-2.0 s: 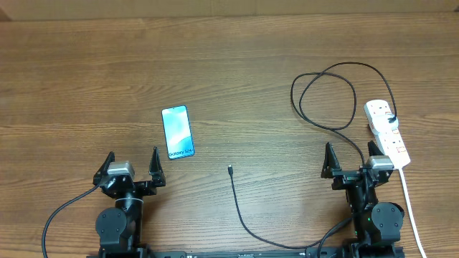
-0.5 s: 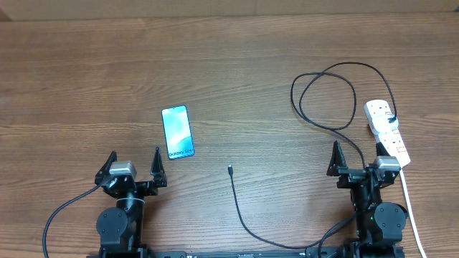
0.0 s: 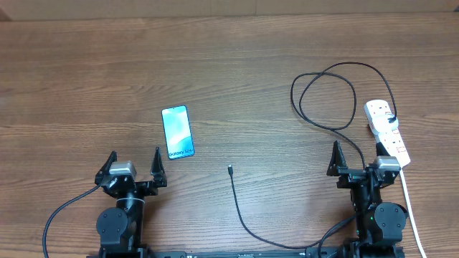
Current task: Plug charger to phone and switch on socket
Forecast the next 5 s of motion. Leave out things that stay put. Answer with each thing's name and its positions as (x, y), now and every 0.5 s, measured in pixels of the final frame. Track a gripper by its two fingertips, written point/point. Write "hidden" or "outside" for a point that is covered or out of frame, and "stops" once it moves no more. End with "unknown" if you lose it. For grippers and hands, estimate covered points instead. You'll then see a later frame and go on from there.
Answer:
robot's left gripper: (117, 153)/(155, 150) (117, 153)/(155, 150) (117, 153)/(155, 150) (117, 153)/(155, 150) (117, 153)/(155, 150) (148, 145)/(173, 151) (95, 134)/(130, 145) (94, 111)/(141, 102) (150, 111)/(189, 100) (159, 113)/(197, 104) (177, 111)/(212, 105)

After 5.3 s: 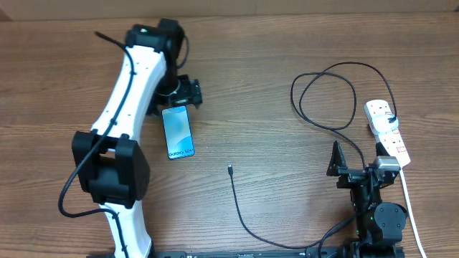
robot's left gripper: (160, 116)/(195, 108) (159, 111)/(193, 104) (159, 115)/(194, 106) (146, 112)/(185, 101) (169, 126)/(202, 119) (158, 125)/(191, 115) (162, 132)/(194, 122) (163, 131)/(194, 121) (165, 137)/(196, 128) (162, 130)/(193, 122) (162, 133)/(193, 127)

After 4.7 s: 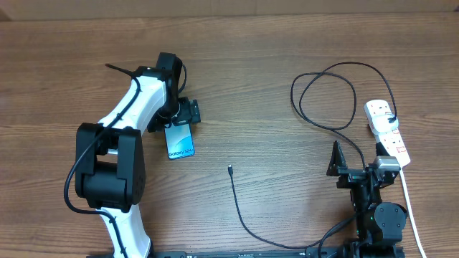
robot's left gripper: (163, 130)/(194, 123) (161, 131)/(192, 126) (161, 133)/(192, 127) (161, 134)/(192, 128) (162, 132)/(192, 125) (162, 132)/(193, 126) (163, 133)/(189, 127) (164, 137)/(191, 130) (166, 138)/(190, 132) (168, 140)/(191, 134) (168, 142)/(192, 136)

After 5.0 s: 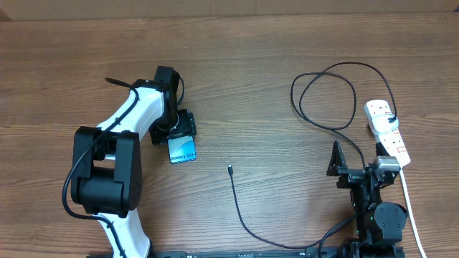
blue-screen smartphone: (180, 136) (180, 136) (185, 131) (190, 126) (197, 122) (216, 119) (228, 113) (232, 109) (234, 105) (236, 100) (236, 100)
robot's left gripper: (168, 142)/(192, 136) (166, 143)/(197, 137) (171, 142)/(193, 138) (171, 144)/(193, 140) (187, 132)/(209, 124) (210, 129)/(226, 114) (224, 122)/(235, 104) (226, 121)/(236, 102) (231, 116)/(238, 96) (234, 112)/(238, 90) (235, 112)/(238, 87)
robot's right gripper: (338, 142)/(377, 144) (338, 142)/(377, 144) (338, 142)/(377, 144) (338, 142)/(377, 144) (338, 142)/(377, 144) (338, 142)/(377, 144) (315, 153)/(340, 139) (328, 170)/(335, 144) (320, 130)/(343, 125) (318, 124)/(343, 138) (327, 130)/(356, 152)

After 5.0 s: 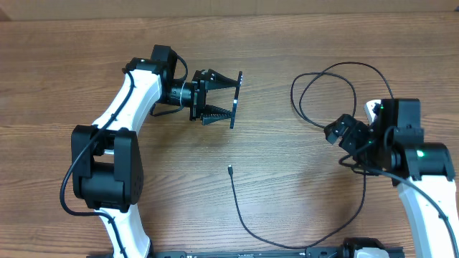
robot's right gripper: (327, 130)/(356, 152) (318, 137)/(347, 159) (318, 136)/(346, 158) (316, 135)/(344, 157) (316, 135)/(344, 157) (316, 135)/(344, 157) (316, 135)/(344, 157) stops

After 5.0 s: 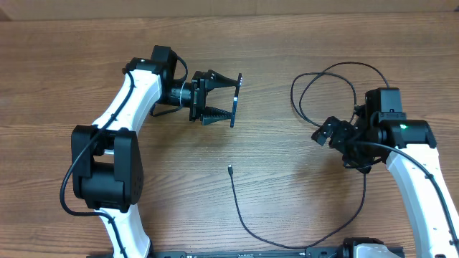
robot's right gripper: (314, 138)/(343, 157) (300, 144)/(332, 157) (305, 142)/(338, 153) (293, 137)/(328, 146) (296, 128)/(334, 139) (310, 116)/(350, 128) (348, 106)/(385, 128) (357, 104)/(392, 128) (347, 101)/(381, 124) (331, 104)/(362, 126) (324, 104)/(354, 126)

